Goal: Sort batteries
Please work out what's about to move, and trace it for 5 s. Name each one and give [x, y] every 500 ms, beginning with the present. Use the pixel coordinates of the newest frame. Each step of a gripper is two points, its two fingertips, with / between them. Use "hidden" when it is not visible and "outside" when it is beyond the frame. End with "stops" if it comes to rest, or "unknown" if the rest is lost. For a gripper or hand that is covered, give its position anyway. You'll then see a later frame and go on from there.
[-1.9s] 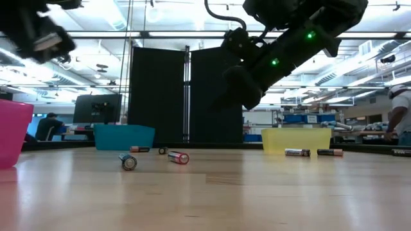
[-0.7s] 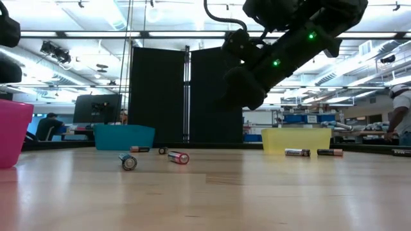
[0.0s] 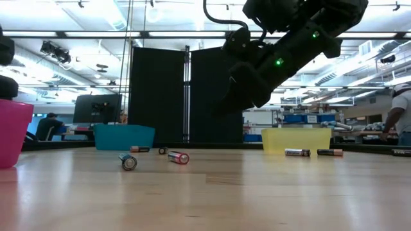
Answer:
black and copper battery: [139, 149] [139, 149] [139, 149] [139, 149] [140, 149] [141, 149] [143, 145] [149, 121] hidden hidden hidden
robot's left gripper: outside outside [65, 82]/[65, 82] [137, 110]/[138, 110] [136, 133]/[141, 134] [138, 150]/[143, 152] [144, 152]/[145, 152] [157, 124]/[158, 124] [137, 115]/[138, 115] [133, 130]/[135, 130] [130, 140]/[132, 141]

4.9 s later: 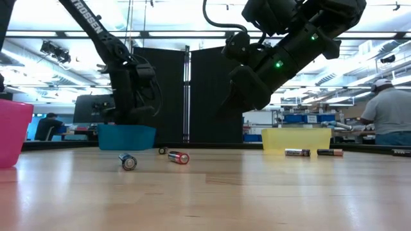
red and silver battery: [179, 157] [179, 157] [179, 157] [179, 157] [179, 157] [179, 157] [182, 154] [199, 138] [215, 121] [239, 115] [273, 122]
robot's left gripper: [131, 140]/[132, 140] [128, 139]/[132, 140] [131, 122]/[135, 123] [149, 96]/[149, 96] [166, 74]/[166, 74] [156, 71]/[156, 70] [156, 71]/[156, 70] [156, 71]/[156, 70] [156, 71]/[157, 71] [156, 71]/[157, 71] [156, 74]/[156, 74]
robot's right gripper: [214, 119]/[214, 119] [213, 118]/[214, 118] [208, 112]/[209, 112] [209, 112]/[209, 112] [210, 118]/[210, 118] [190, 82]/[196, 92] [170, 116]/[180, 122] [171, 158]/[182, 159] [183, 161]/[186, 161] [234, 93]/[236, 92] [271, 113]/[274, 112]

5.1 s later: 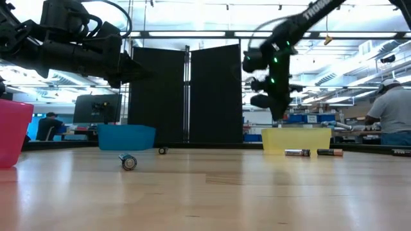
black and copper battery: [329, 152] [329, 152] [329, 152] [329, 152] [329, 152] [329, 152] [329, 152] [299, 128] [254, 67] [245, 48] [246, 41]
robot's left gripper: [156, 74]/[156, 74] [156, 74]/[156, 73] [156, 74]/[156, 73] [156, 74]/[156, 74] [156, 73]/[156, 73] [156, 73]/[156, 73] [156, 73]/[156, 73] [157, 71]/[157, 70] [182, 46]/[182, 44] [230, 40]/[230, 27] [251, 37]/[250, 23]
robot's right gripper: [275, 120]/[278, 119] [286, 139]/[289, 138] [287, 145]/[291, 145] [280, 128]/[288, 127] [278, 108]/[278, 108] [325, 134]/[327, 133] [340, 158]/[341, 156] [320, 145]/[321, 145] [249, 70]/[250, 72] [245, 57]/[245, 60] [245, 52]/[245, 54]

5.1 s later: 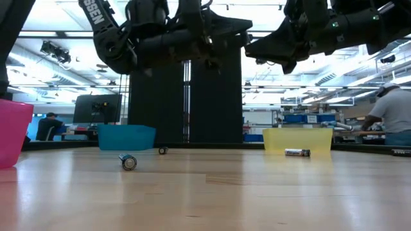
black and copper battery: [246, 40] [247, 36] [215, 32] [156, 70] hidden hidden hidden hidden hidden hidden hidden
robot's left gripper: [252, 34]/[251, 21] [252, 27]/[252, 23] [228, 8]/[228, 5] [153, 73]/[154, 73] [144, 112]/[145, 112] [141, 139]/[142, 140] [138, 143]/[139, 144] [143, 135]/[145, 136] [148, 115]/[151, 116] [163, 122]/[163, 122] [154, 128]/[154, 128]
robot's right gripper: [245, 51]/[245, 53] [245, 48]/[245, 53] [247, 55]/[247, 63] [248, 65]/[248, 67] [249, 68]/[249, 69] stops

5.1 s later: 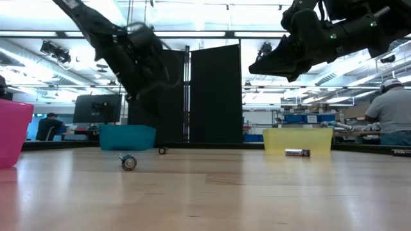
silver and black battery: [128, 162] [128, 162] [128, 162] [128, 162] [128, 162] [130, 161] [134, 161] [139, 155] [149, 129] hidden hidden
robot's left gripper: [159, 123]/[159, 123] [177, 86]/[177, 86] [179, 88]/[180, 88] [182, 95]/[182, 95] [165, 109]/[165, 109] [123, 110]/[111, 108] [135, 151]/[113, 153] [136, 167]/[115, 171] [144, 151]/[138, 153] [124, 56]/[117, 55] outside
robot's right gripper: [249, 70]/[249, 71] [249, 72]/[249, 72] [253, 87]/[253, 89] [285, 125]/[288, 126] [267, 101]/[268, 107] [265, 98]/[267, 105] [262, 95]/[264, 101] stops

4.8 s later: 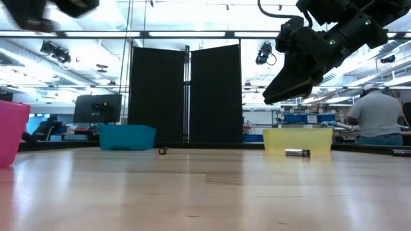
robot's left gripper: [40, 32]/[31, 29] outside outside outside outside [131, 64]/[131, 64] [167, 63]/[167, 63] [180, 75]/[179, 75] stops
robot's right gripper: [263, 96]/[264, 102] [263, 96]/[264, 102] [263, 96]/[264, 102] [264, 97]/[264, 102] [264, 97]/[265, 102] [262, 98]/[262, 98] [251, 57]/[251, 57] [328, 128]/[329, 128] [377, 133]/[377, 133] [380, 137]/[382, 136] [396, 150]/[399, 147]

